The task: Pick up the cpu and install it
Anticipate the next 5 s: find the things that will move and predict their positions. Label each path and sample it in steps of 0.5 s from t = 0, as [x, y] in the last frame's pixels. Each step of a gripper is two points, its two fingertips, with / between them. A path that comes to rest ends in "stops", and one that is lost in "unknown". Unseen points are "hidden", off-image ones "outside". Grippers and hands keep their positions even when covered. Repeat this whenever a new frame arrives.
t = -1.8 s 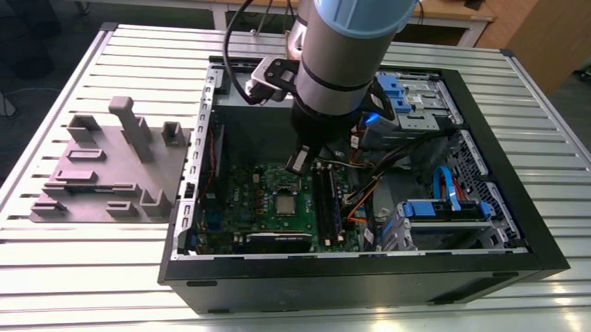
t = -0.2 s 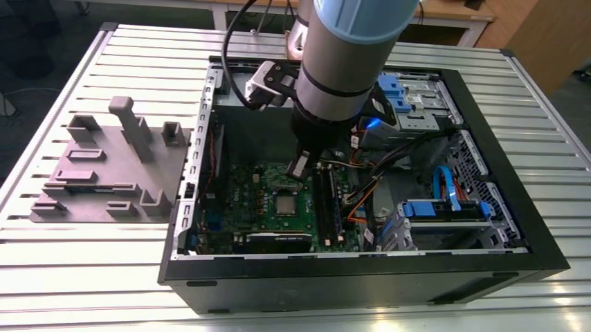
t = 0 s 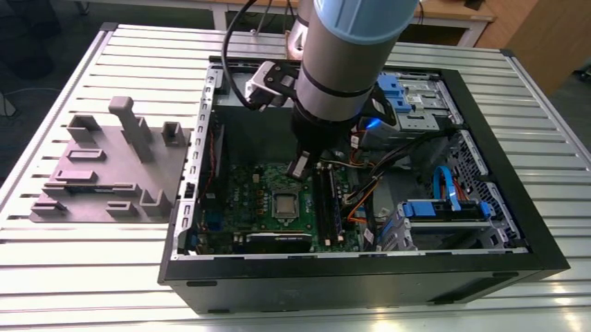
gripper: [307, 173]/[307, 174] [302, 174]/[302, 174] [296, 175]/[296, 176] [294, 178]/[293, 179] [291, 180]/[291, 180] [291, 180]/[291, 180] [291, 180]/[291, 180] [293, 180]/[293, 180] [304, 180]/[304, 180] [314, 177]/[313, 178] [316, 172]/[316, 172]

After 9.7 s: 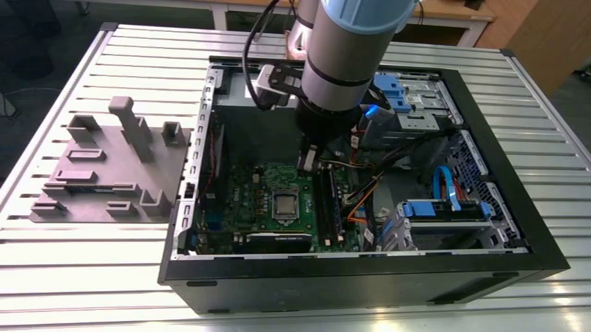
gripper: [308, 169]/[308, 169] [308, 171]/[308, 172] [307, 172]/[307, 173] [307, 174]/[307, 174] [307, 175]/[307, 175] [307, 175]/[306, 175] [307, 175]/[306, 175] [307, 175]/[307, 176] [306, 176]/[306, 177] [306, 178]/[306, 179] [307, 181]/[307, 181]

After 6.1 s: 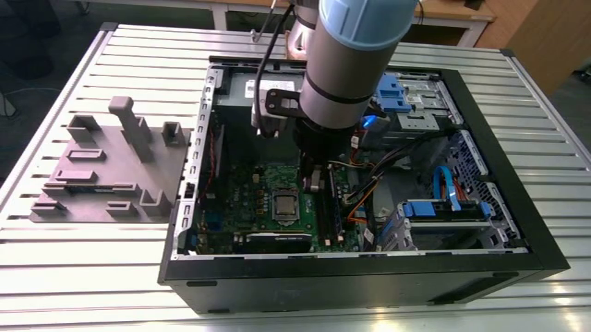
gripper: [307, 189]/[307, 189] [307, 193]/[307, 194] [307, 197]/[307, 197] [307, 200]/[307, 200] [307, 203]/[307, 204] [307, 207]/[307, 207] [307, 209]/[307, 210] stops

